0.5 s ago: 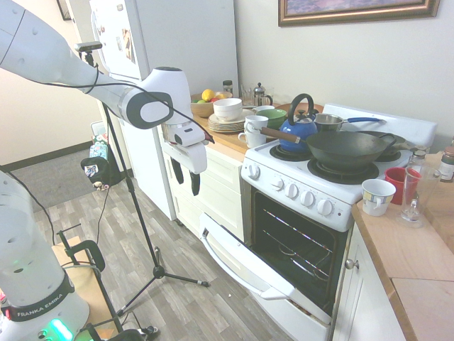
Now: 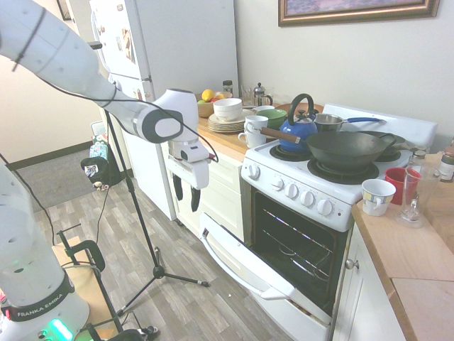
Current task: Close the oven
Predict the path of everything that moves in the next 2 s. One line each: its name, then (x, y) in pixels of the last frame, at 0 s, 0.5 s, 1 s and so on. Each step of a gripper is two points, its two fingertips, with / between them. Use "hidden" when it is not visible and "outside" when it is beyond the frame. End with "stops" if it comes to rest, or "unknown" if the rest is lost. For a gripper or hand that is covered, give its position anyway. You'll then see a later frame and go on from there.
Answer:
white oven door: (261, 271) (261, 271) (266, 270) (273, 268) (277, 267)
gripper: (195, 211)/(182, 201) (212, 252)/(201, 238) (222, 265)/(210, 251) (229, 261)/(217, 247) (249, 229)/(237, 218)

